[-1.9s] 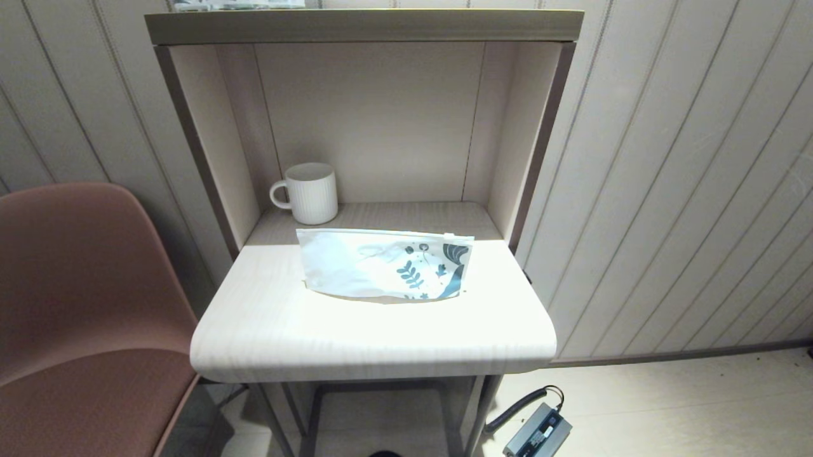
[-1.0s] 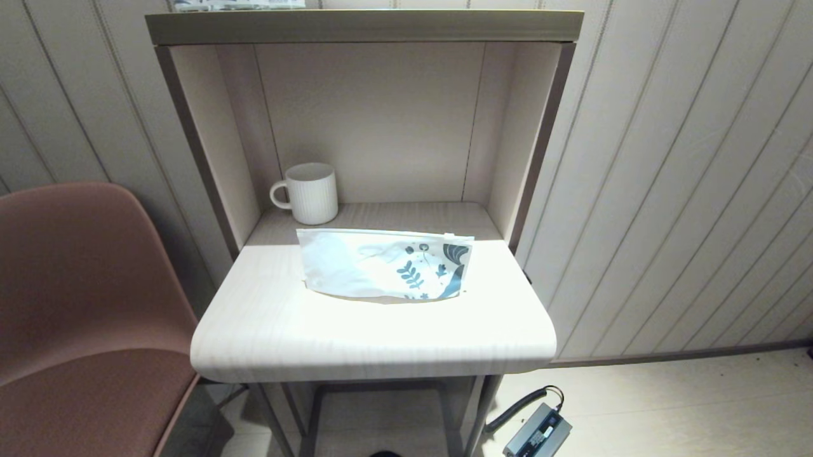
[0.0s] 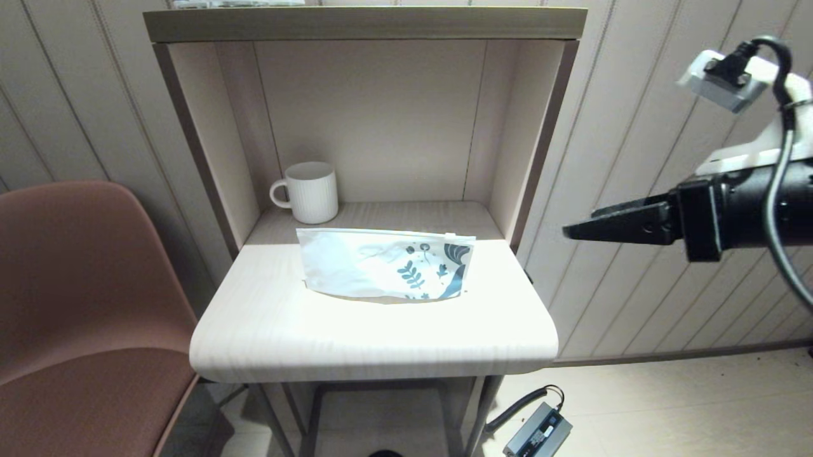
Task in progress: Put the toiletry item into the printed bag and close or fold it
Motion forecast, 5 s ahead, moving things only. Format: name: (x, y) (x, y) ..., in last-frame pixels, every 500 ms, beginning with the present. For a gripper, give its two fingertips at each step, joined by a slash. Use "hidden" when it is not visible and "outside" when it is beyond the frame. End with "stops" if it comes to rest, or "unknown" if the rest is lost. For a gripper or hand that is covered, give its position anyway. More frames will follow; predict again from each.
white zip bag with blue leaf print: (385, 265) (385, 265) (385, 265) (385, 265) (385, 265) (385, 265) (386, 261) (393, 260) (398, 281) (400, 321) (401, 360)
robot's right gripper: (566, 232)/(594, 217) (505, 268)/(530, 237) (459, 262)/(484, 229) (438, 275)/(461, 240) (432, 282)/(454, 246) (433, 280)/(453, 246) (440, 267)/(443, 261) (443, 270)/(444, 268) (460, 269)/(461, 267) (497, 295)/(498, 293) (511, 361)/(510, 356)

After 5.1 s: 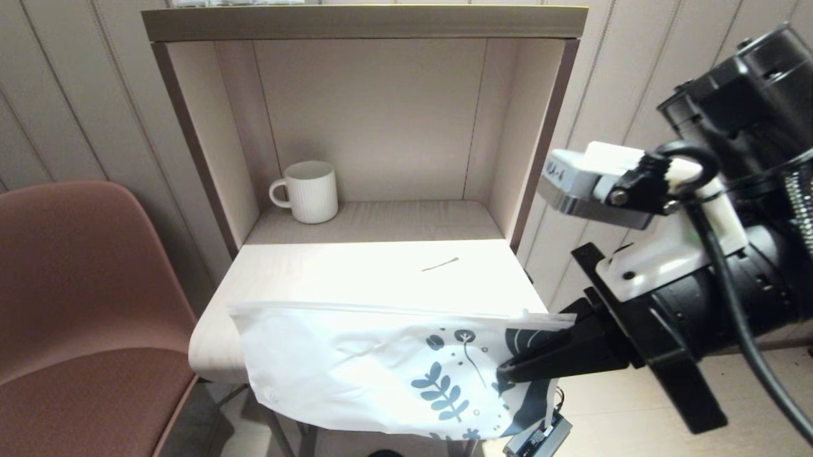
white zip bag with blue leaf print: (401, 371) (366, 373) (347, 374) (332, 386) (317, 400) (303, 407) (292, 409) (292, 407) (295, 406) (316, 401) (346, 404)
robot's left gripper: outside (194, 392)/(189, 401) (308, 451)/outside (364, 424)/(364, 429) (384, 339)/(379, 447) (396, 308)/(406, 450) (412, 288)/(436, 426) (406, 286)/(433, 429) (406, 298)/(423, 386) (412, 338)/(413, 343) (408, 345)/(409, 351)
robot's right gripper: (500, 378)/(500, 374) (435, 370)/(436, 366) (427, 375)/(428, 371) (416, 390)/(416, 385) (417, 411)/(417, 405) (418, 432)/(417, 426) (406, 431)/(406, 424) (403, 429)/(404, 422) (403, 428)/(403, 422) (401, 425)/(401, 419) (411, 425)/(411, 419)

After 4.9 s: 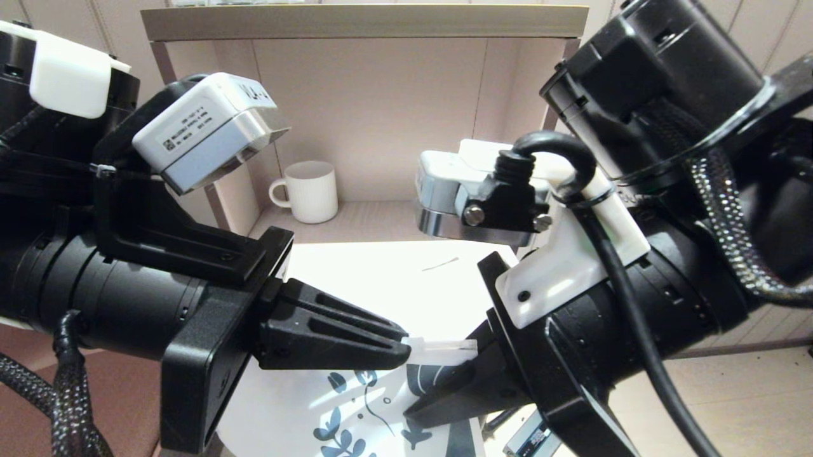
white zip bag with blue leaf print: (343, 404) (362, 407) (406, 406) (441, 405) (465, 400) (484, 397) (506, 387) (518, 386) (521, 385) (483, 374) (460, 372)
robot's left gripper: (409, 345)/(410, 351) (398, 351)/(398, 358) (365, 369)/(365, 375) (329, 358)/(330, 363) (306, 364)/(306, 369) (304, 370)/(303, 375) (302, 370)/(302, 375) (301, 373)/(301, 378) (301, 374)/(301, 379) (296, 352)/(293, 420) (305, 335)/(297, 447)
robot's right gripper: (408, 426)/(408, 420) (440, 414)/(439, 408) (480, 404)/(479, 398) (512, 416)/(510, 409) (532, 395)/(530, 389) (549, 393)/(547, 386) (571, 374)/(569, 368) (585, 367)/(583, 361) (587, 365)/(584, 359) (576, 366)/(574, 360) (578, 378)/(575, 372)

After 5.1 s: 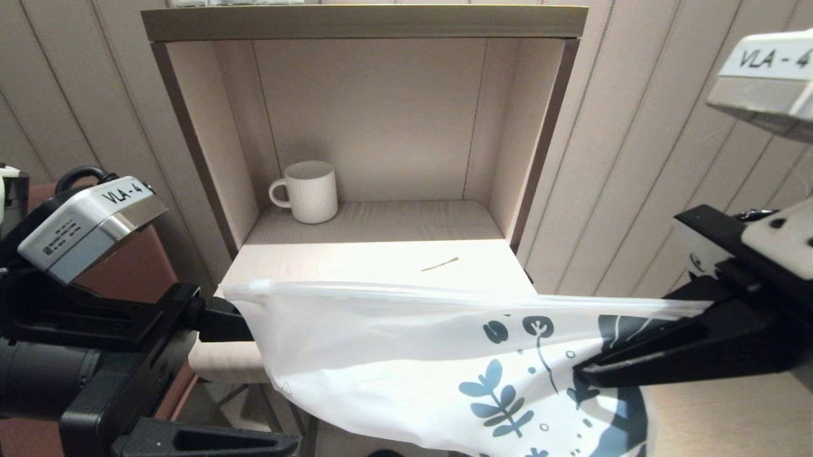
white zip bag with blue leaf print: (457, 372) (447, 374) (440, 374) (431, 374) (414, 376) (386, 379) (377, 379) stops
robot's left gripper: (307, 332)/(299, 446) (316, 312)/(311, 431) (319, 327)/(314, 403) (314, 376)/(314, 379) (315, 386)/(314, 389) (323, 394)/(322, 397) (325, 399)/(325, 403) (329, 397)/(328, 400) (329, 398)/(329, 401) stops
robot's right gripper: (578, 380)/(575, 374) (563, 389)/(561, 383) (555, 389)/(553, 383) (551, 392)/(549, 386) (509, 399)/(507, 393) (456, 399)/(456, 393) (442, 398)/(442, 393) (446, 394)/(446, 389) (445, 392)/(445, 387) (452, 395)/(452, 390) (453, 402)/(452, 394)

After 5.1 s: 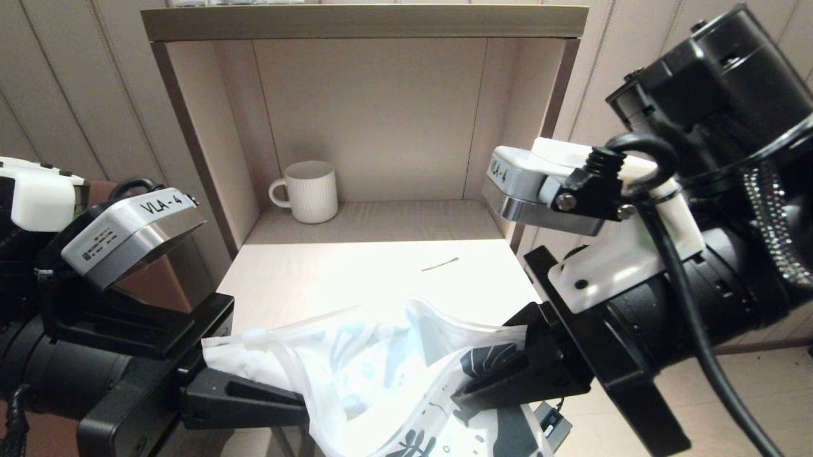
white zip bag with blue leaf print: (380, 383) (382, 383) (389, 383) (392, 398) (386, 396) (366, 372) (346, 347) (334, 313) (331, 293) stops
robot's left gripper: (327, 405)/(327, 408) (326, 406)/(325, 409) (322, 412)/(321, 416) (321, 410)/(320, 414) (318, 426)/(317, 430) (290, 407)/(290, 410) (271, 365)/(271, 368) (269, 332)/(269, 334) (267, 308)/(267, 310) stops
robot's right gripper: (453, 408)/(452, 388) (455, 401)/(454, 396) (474, 395)/(474, 390) (474, 434)/(467, 356) (525, 441)/(504, 322) (597, 430)/(561, 300) (593, 412)/(569, 298) (557, 369)/(555, 287) (509, 326)/(526, 270) (478, 281)/(492, 263) (470, 273)/(475, 268)

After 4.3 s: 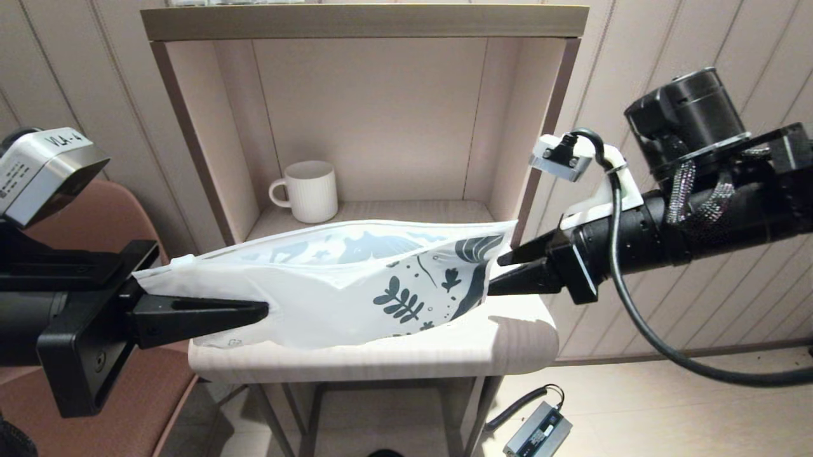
robot's right gripper: (483, 289)/(501, 262) (475, 270)/(476, 269) (459, 270)/(460, 269) (446, 268)/(447, 267) (444, 267)/(447, 265) (432, 274)/(458, 256) (423, 275)/(459, 251) (417, 271)/(457, 246) (412, 275)/(452, 249) (420, 275)/(462, 248) (426, 282)/(469, 253)

